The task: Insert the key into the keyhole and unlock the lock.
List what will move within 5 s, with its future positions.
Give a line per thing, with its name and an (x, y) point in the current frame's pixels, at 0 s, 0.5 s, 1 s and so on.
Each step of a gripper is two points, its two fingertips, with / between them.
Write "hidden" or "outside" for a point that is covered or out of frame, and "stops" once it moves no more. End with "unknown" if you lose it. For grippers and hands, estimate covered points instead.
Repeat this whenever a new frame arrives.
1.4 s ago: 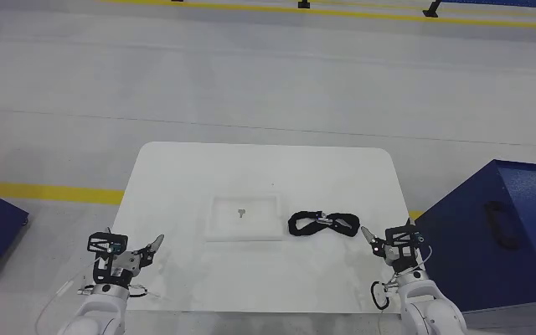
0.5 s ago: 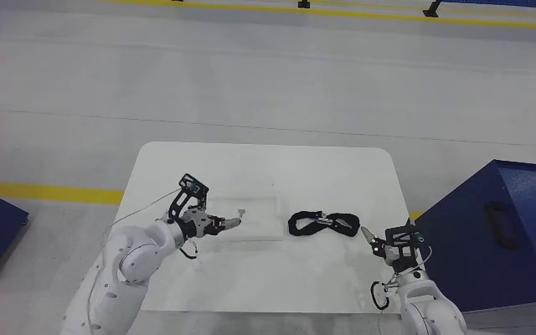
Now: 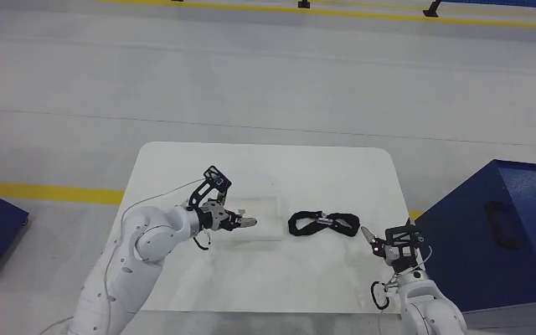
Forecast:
small silver key: (242, 213) hidden hidden hidden hidden hidden hidden (244, 201) (252, 202) (258, 203) (258, 203)
robot's left gripper: (229, 193)/(257, 222) (239, 186)/(255, 222) (240, 204)/(248, 220) (239, 206)/(245, 218) (240, 210)/(244, 218) (243, 211)/(243, 212) (240, 207)/(240, 208) (245, 207)/(245, 207) (258, 197)/(258, 197) (259, 201)/(260, 202) (259, 201)/(260, 202)
robot's right gripper: (360, 229)/(409, 221) (360, 229)/(409, 221) (360, 229)/(409, 221) (360, 229)/(409, 221) (360, 229)/(409, 221) (360, 229)/(409, 221) (360, 229)/(409, 221) (360, 229)/(409, 221) (360, 229)/(409, 221) (360, 229)/(409, 221) (345, 226)/(376, 202)

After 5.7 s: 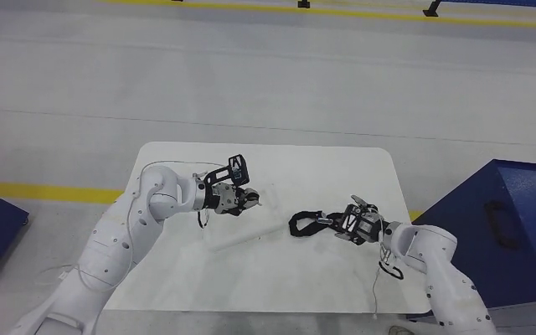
black sleeved chain lock: (324, 223) (324, 223) (322, 224) (320, 226) (318, 226) (315, 225) (312, 231) (317, 234) (324, 228) stops
robot's right gripper: (335, 238)/(356, 197) (331, 239)/(343, 208) (321, 231)/(329, 212) (320, 236)/(326, 217) (319, 235)/(325, 219) (321, 229)/(321, 228) (314, 233)/(315, 232) (330, 230)/(330, 230) (334, 226)/(345, 210) (331, 240)/(351, 203) (323, 232)/(337, 206)

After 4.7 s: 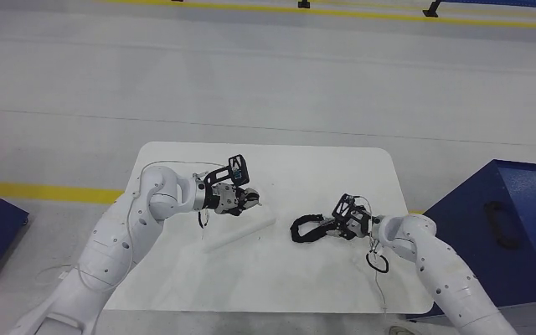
small silver key: (258, 203) (258, 203) (258, 203) (258, 203) (258, 203) (258, 203) (259, 201) (264, 190) (277, 193) (302, 214) (303, 211)
black sleeved chain lock: (325, 227) (322, 226) (318, 226) (312, 230) (309, 233) (316, 228) (346, 209) (336, 217) (328, 222) stops
robot's left gripper: (259, 201)/(260, 202) (259, 201)/(260, 202) (259, 201)/(260, 202) (259, 201)/(260, 202) (259, 201)/(260, 202) (259, 201)/(260, 202) (259, 201)/(260, 202) (268, 182)/(268, 183) (281, 185)/(281, 185) (303, 213)/(303, 214) (304, 209)/(304, 209)
robot's right gripper: (326, 236)/(346, 202) (320, 234)/(335, 207) (320, 226)/(321, 224) (320, 231)/(320, 230) (315, 226)/(315, 225) (315, 214)/(315, 214) (347, 193)/(347, 192) (329, 210)/(329, 209) (325, 214)/(325, 213) (321, 216)/(322, 215) (318, 213)/(318, 211)

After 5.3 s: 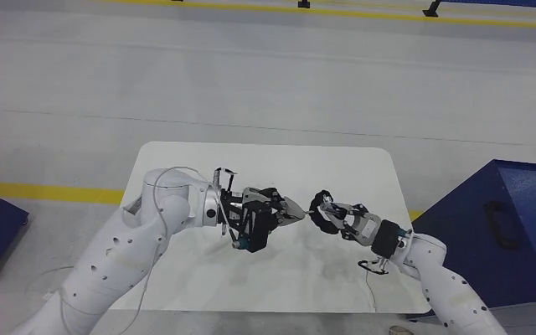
small silver key: (305, 213) (306, 214) (304, 218) (303, 221) (297, 221) (277, 224) (281, 232) (286, 239) (289, 246) stops
black sleeved chain lock: (327, 212) (327, 214) (325, 224) (322, 234) (320, 234) (306, 258) stops
robot's left gripper: (307, 214)/(306, 215) (307, 217)/(307, 217) (312, 223)/(312, 224) (303, 224)/(303, 225) (298, 224)/(297, 225) (277, 228)/(276, 228) (272, 241)/(271, 241) (285, 251)/(284, 250) (288, 250)/(288, 250) (290, 249)/(290, 249) (293, 252)/(292, 251)
robot's right gripper: (326, 209)/(327, 208) (329, 207)/(330, 206) (329, 208)/(330, 206) (325, 222)/(326, 220) (320, 228)/(320, 226) (308, 249)/(308, 247) (305, 252)/(305, 249) stops

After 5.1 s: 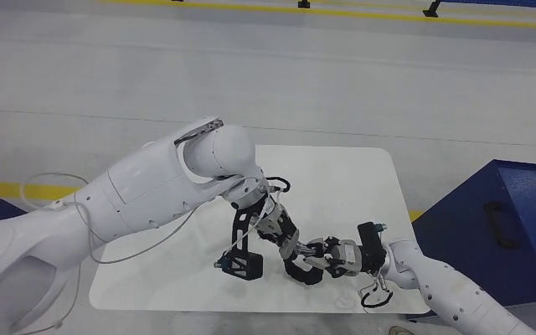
small silver key: (292, 248) (295, 240) (298, 232) (301, 224) (308, 209) (314, 193) (313, 197) (311, 200) (312, 199) (319, 192) (327, 187)
black sleeved chain lock: (305, 260) (307, 255) (309, 250) (311, 245) (312, 239) (314, 232) (317, 231) (315, 233) (315, 232) (319, 229) (326, 223)
robot's left gripper: (293, 252)/(292, 252) (294, 254)/(294, 254) (318, 230)/(272, 222) (321, 215)/(269, 213) (305, 173)/(297, 185) (310, 165)/(310, 165) (320, 170)/(320, 170) (329, 187)/(329, 187) (333, 196)/(333, 197) (321, 176)/(321, 177) (312, 150)/(316, 199)
robot's right gripper: (303, 255)/(303, 253) (303, 254)/(303, 252) (307, 245)/(306, 243) (311, 235)/(310, 234) (318, 222)/(318, 221) (323, 215)/(322, 213) (322, 217)/(322, 216) (318, 220)/(318, 218) (317, 219)/(317, 218) (324, 214)/(324, 213) (330, 205)/(330, 204)

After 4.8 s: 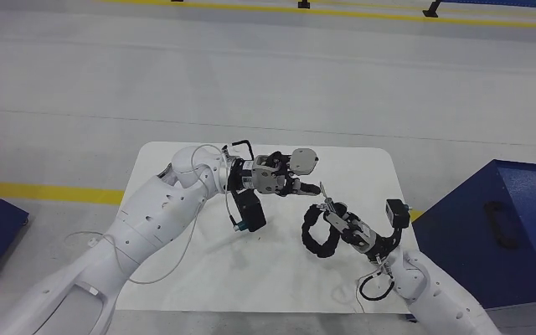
small silver key: (323, 190) (333, 182) (339, 176) (332, 180) (327, 184) (323, 197) (319, 198) (316, 200) (316, 206) (310, 213) (309, 214)
black sleeved chain lock: (322, 228) (332, 215) (340, 204) (342, 203) (342, 204) (337, 215) (333, 217) (331, 220) (327, 227) (317, 235) (317, 235)
robot's left gripper: (318, 159)/(320, 193) (315, 110)/(316, 175) (300, 84)/(326, 152) (282, 111)/(313, 92) (290, 155)/(322, 124) (298, 190)/(330, 177) (311, 195)/(327, 188) (316, 196)/(319, 195) (318, 203)/(319, 202) (315, 208)/(315, 208) (314, 210)/(315, 211)
robot's right gripper: (327, 211)/(327, 210) (343, 193)/(343, 192) (347, 191)/(347, 190) (343, 192)/(344, 191) (340, 195)/(341, 194) (337, 206)/(337, 204) (332, 206)/(333, 205) (331, 209)/(331, 207) (329, 214)/(330, 212) (319, 221)/(319, 220) (318, 222)/(318, 220)

